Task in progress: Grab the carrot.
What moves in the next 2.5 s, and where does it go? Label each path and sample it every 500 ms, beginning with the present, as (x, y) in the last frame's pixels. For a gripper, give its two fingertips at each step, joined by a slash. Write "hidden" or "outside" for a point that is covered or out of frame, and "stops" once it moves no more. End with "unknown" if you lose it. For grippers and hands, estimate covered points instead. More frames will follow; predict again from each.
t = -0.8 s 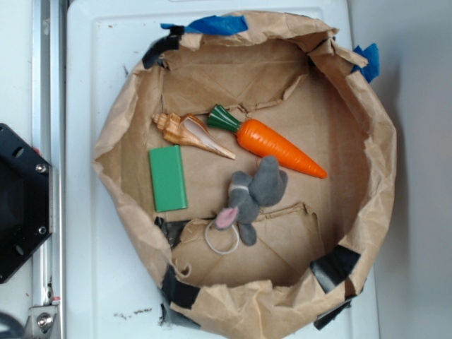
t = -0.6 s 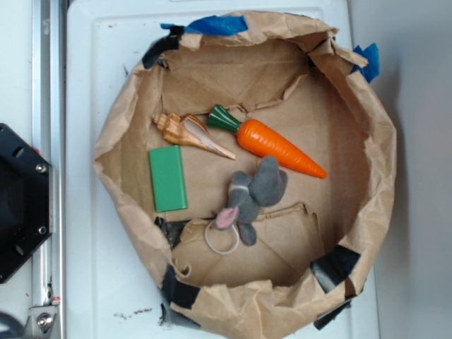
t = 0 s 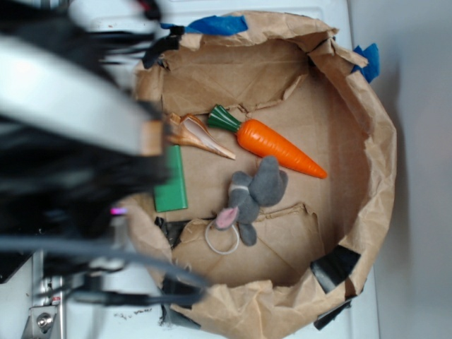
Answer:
robot's right gripper: (131, 121)/(121, 226) (263, 118)/(235, 196) (263, 115)/(231, 175) (265, 101)/(237, 160) (264, 103)/(236, 161) (269, 124)/(239, 172)

